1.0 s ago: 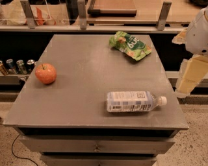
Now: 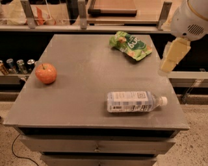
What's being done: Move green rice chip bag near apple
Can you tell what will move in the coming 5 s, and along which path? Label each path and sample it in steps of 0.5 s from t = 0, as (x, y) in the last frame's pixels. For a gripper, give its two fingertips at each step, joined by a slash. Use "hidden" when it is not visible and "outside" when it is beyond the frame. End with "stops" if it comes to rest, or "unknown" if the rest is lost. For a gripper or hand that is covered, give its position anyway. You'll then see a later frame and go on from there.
green rice chip bag: (130, 46) (130, 46) (130, 46) (130, 46) (130, 46) (130, 46) (130, 46) (130, 46) (130, 46) (128, 44) (125, 39)
robot gripper with yellow fingers: (162, 74)/(162, 65) (143, 58)/(145, 51) (137, 52)/(139, 46) (134, 49)/(136, 42) (129, 46)/(132, 39) (121, 44)/(125, 36) (116, 45)/(120, 37) (114, 46)/(118, 39) (116, 47)/(118, 42) (116, 43)/(118, 40) (114, 38)/(116, 35)

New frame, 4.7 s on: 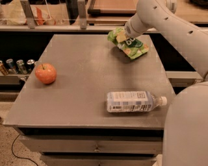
green rice chip bag: (128, 43) (124, 36) (120, 30) (111, 38) (96, 48) (84, 51) (77, 50) (72, 50) (70, 50) (69, 50) (70, 54)
robot gripper with yellow fingers: (117, 42)/(118, 39) (113, 35)/(115, 33) (110, 29)/(111, 26) (101, 38)/(103, 36) (86, 49)/(87, 46) (74, 53)/(75, 50) (67, 53)/(68, 50) (62, 52)/(63, 49) (59, 52)/(61, 49) (58, 52)/(59, 49) (57, 55)/(60, 49)

